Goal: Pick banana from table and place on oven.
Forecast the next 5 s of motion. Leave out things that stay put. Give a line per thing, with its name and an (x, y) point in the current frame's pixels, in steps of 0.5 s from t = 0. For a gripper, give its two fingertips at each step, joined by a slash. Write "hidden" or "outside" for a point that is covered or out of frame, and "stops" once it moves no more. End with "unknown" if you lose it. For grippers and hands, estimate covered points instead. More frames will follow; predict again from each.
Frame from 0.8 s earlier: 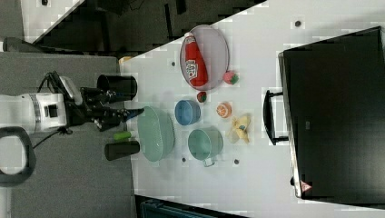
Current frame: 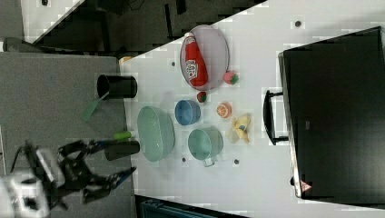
yellow plush peeled banana: (240, 128) (240, 128) (240, 128) (240, 128) (240, 127) (236, 124) (223, 118) (187, 116) (151, 115) (209, 128) (313, 149)
black two-finger robot gripper: (135, 169)/(115, 141) (174, 155)/(157, 130) (213, 140)/(198, 119) (232, 134)/(219, 117) (237, 133)/(227, 121) (237, 130)/(229, 122) (224, 124)/(218, 118) (189, 124)/(181, 116) (154, 124)/(143, 114) (210, 141)/(201, 129) (309, 166)/(306, 152)

